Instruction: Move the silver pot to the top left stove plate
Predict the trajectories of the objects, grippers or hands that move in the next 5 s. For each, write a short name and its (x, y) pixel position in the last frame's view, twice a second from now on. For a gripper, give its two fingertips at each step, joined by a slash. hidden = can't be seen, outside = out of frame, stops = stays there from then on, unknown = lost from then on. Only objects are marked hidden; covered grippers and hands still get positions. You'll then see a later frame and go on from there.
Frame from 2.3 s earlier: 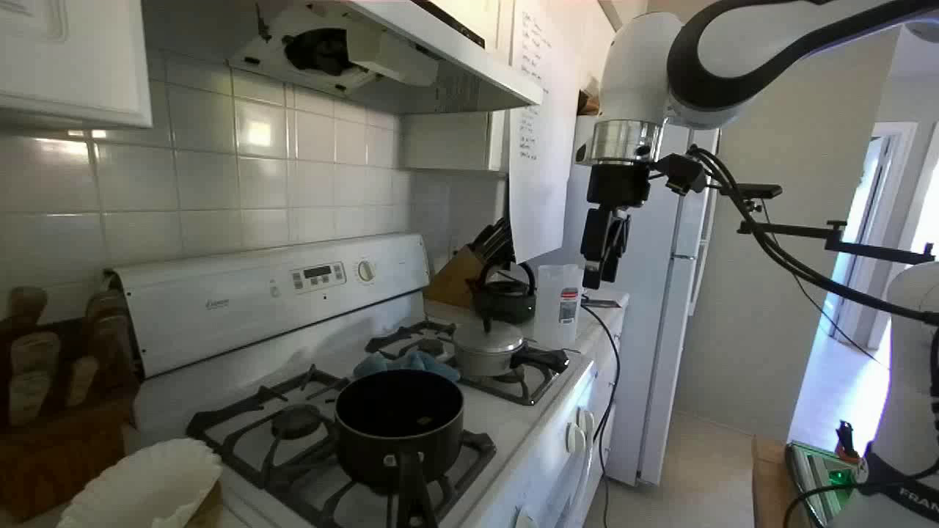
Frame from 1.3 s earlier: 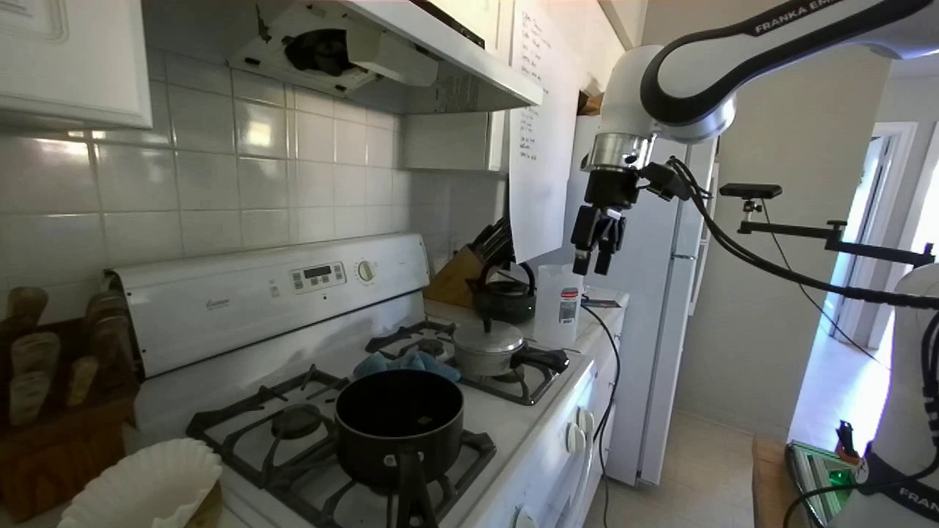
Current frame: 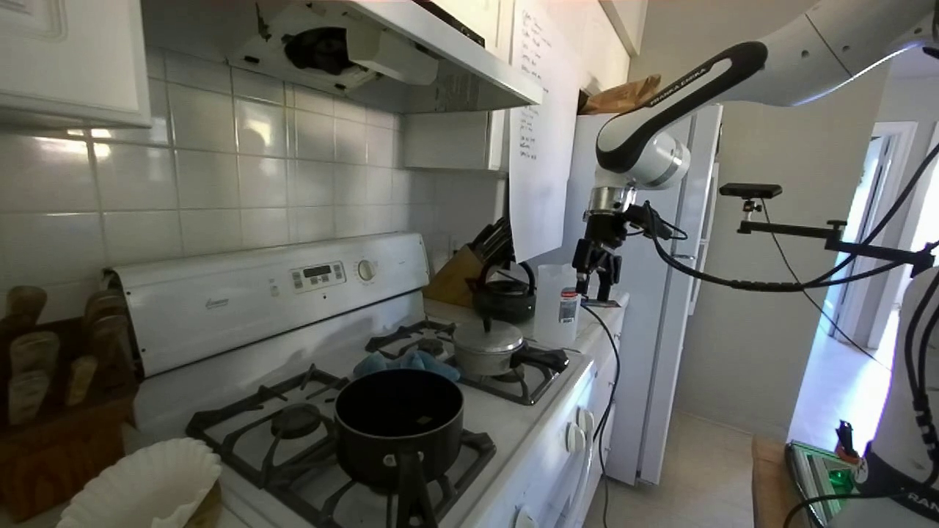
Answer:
silver pot with lid: (497, 349) (497, 349) (497, 349) (497, 349) (497, 349) (497, 349) (497, 349) (492, 347) (480, 343) (468, 340) (470, 340)
gripper: (602, 301)/(582, 295) (587, 320)/(565, 314) (570, 351)/(548, 347) (548, 352)/(527, 351) (549, 358)/(529, 359) (541, 358)/(524, 361) (530, 355)/(518, 360) (526, 357)/(520, 360) (519, 354)/(514, 356) (495, 331)/(488, 333) (496, 330)/(489, 332)

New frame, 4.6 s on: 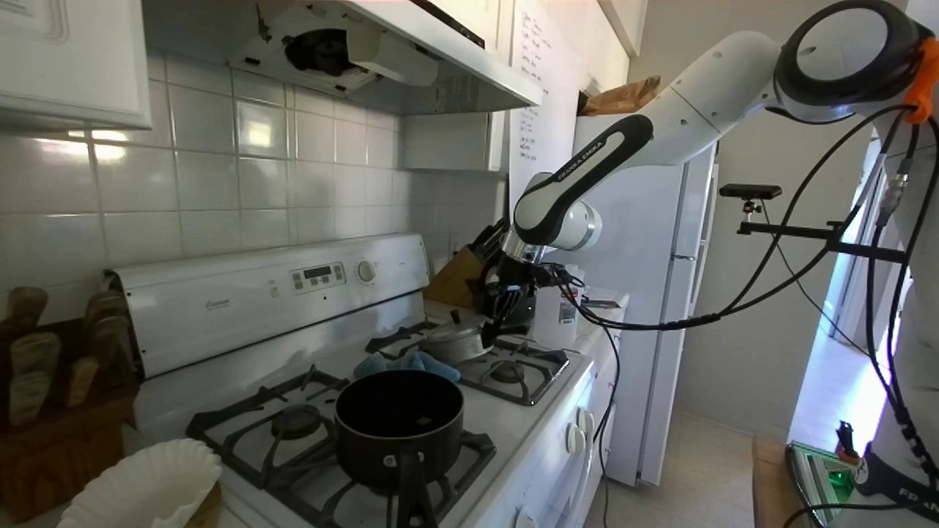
gripper: (494, 329)/(487, 331) (500, 333)/(492, 335) (525, 350)/(517, 352) (541, 333)/(521, 333) (574, 303)/(550, 291) (579, 319)/(554, 303) (573, 325)/(547, 311) (568, 351)/(543, 349) (555, 364)/(530, 365) (545, 364)/(519, 359) (540, 365)/(517, 356)

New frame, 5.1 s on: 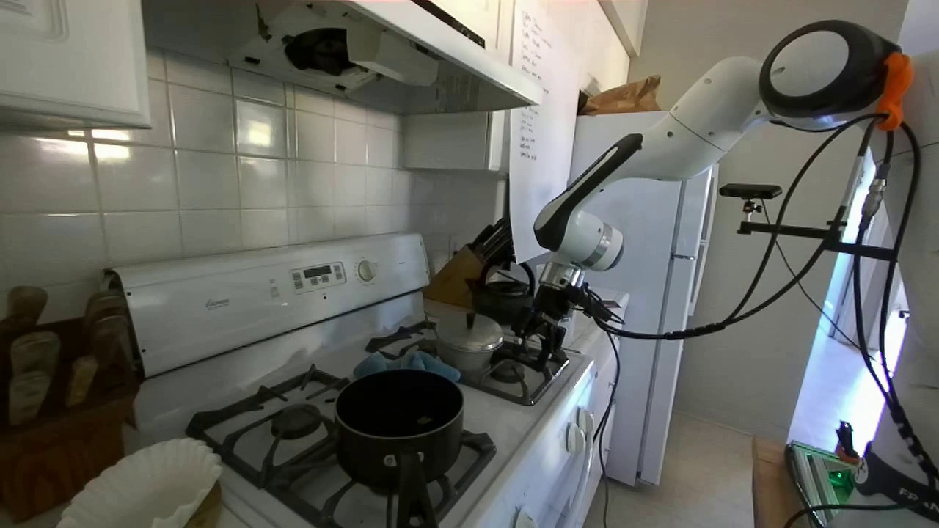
gripper: (540, 367)/(516, 357) (536, 372)/(515, 361) (526, 375)/(509, 366) (522, 377)/(515, 374) (521, 377)/(521, 377) (521, 378)/(521, 378) (522, 383)/(515, 383) (525, 371)/(508, 374) (529, 362)/(510, 369) (527, 370)/(519, 373) (520, 365)/(518, 366)

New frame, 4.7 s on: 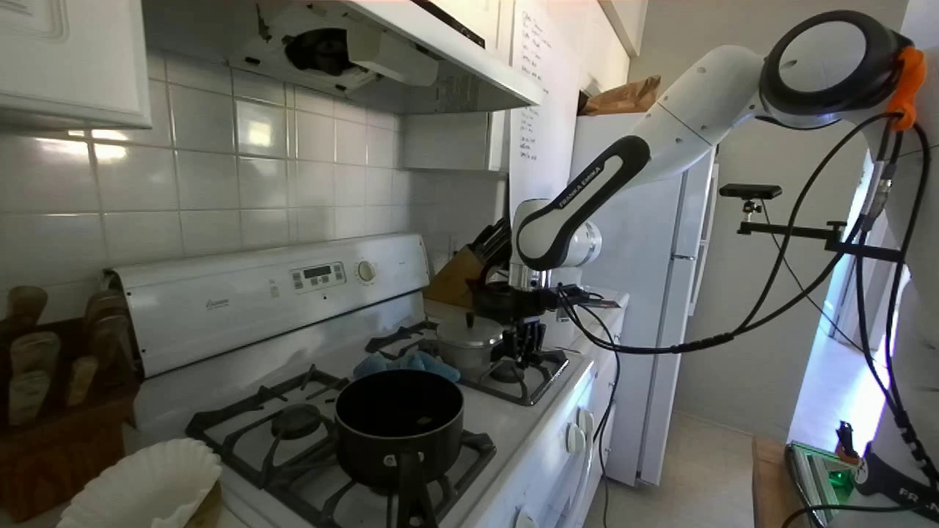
silver pot with lid: (478, 343) (476, 343) (476, 344) (480, 346) (478, 346) (476, 346) (473, 345) (462, 339) (452, 334) (456, 328) (461, 322)
gripper: (523, 368)/(521, 370) (516, 365)/(514, 366) (511, 366)/(508, 368) (519, 360)/(504, 367) (516, 351)/(492, 361) (510, 359)/(489, 368) (496, 360)/(487, 364) (491, 357)/(481, 361) (478, 344)/(469, 348) (478, 339)/(469, 341) (482, 334)/(472, 335)

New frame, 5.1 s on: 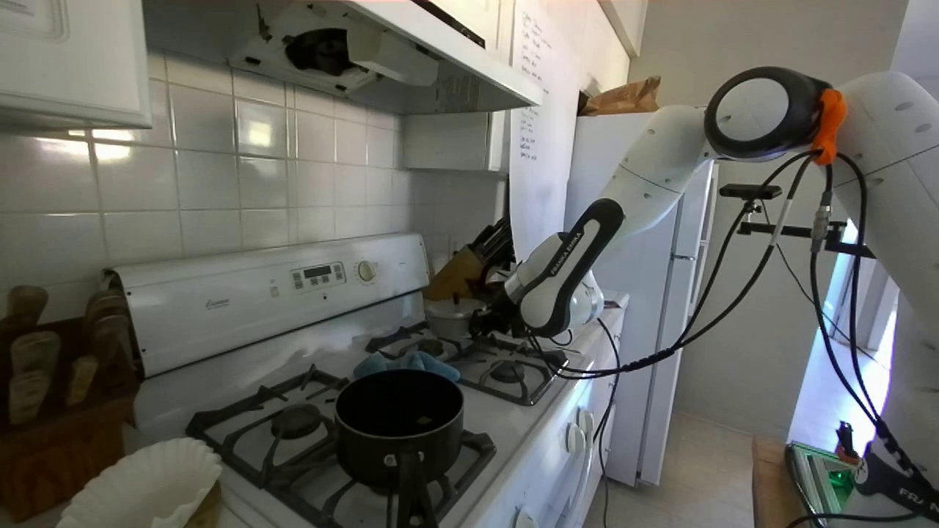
silver pot with lid: (462, 320) (457, 318) (436, 324) (419, 345) (412, 342) (405, 338) (405, 322) (392, 323) (377, 327) (362, 331) (361, 344)
gripper: (481, 333)/(471, 334) (473, 333)/(463, 334) (454, 341)/(443, 342) (442, 365)/(431, 368) (437, 360)/(427, 363) (431, 358)/(422, 362) (433, 337)/(423, 341) (435, 346)/(425, 351) (430, 359)/(421, 365) (397, 342)/(389, 350) (392, 347)/(385, 353)

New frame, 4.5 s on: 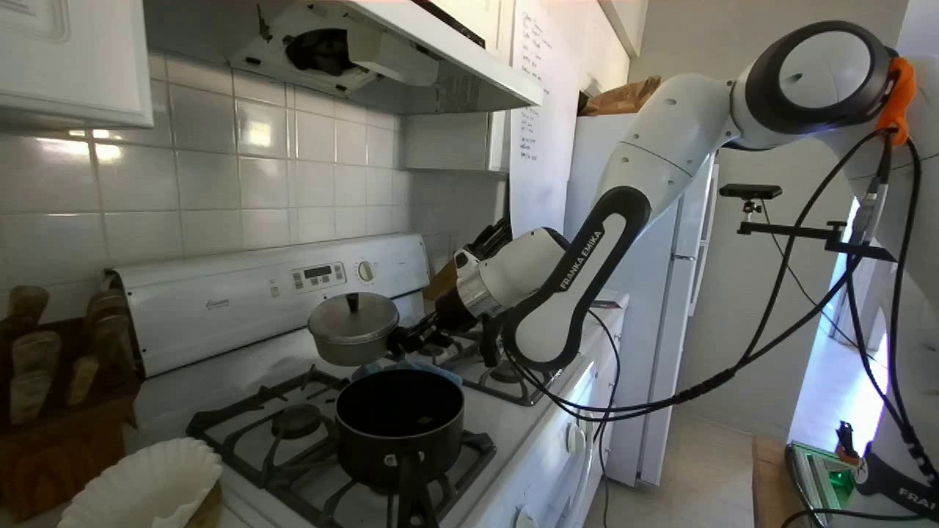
silver pot with lid: (362, 330) (361, 343) (360, 356) (358, 368) (336, 369) (324, 374) (316, 377) stops
gripper: (399, 343)/(391, 351) (392, 346)/(385, 352) (403, 369)/(397, 376) (402, 371)/(397, 379) (378, 371)/(373, 381) (366, 379)/(360, 388) (354, 387)/(348, 395) (361, 379)/(345, 395) (391, 369)/(368, 385) (446, 312)/(418, 323) (498, 358)/(472, 373)

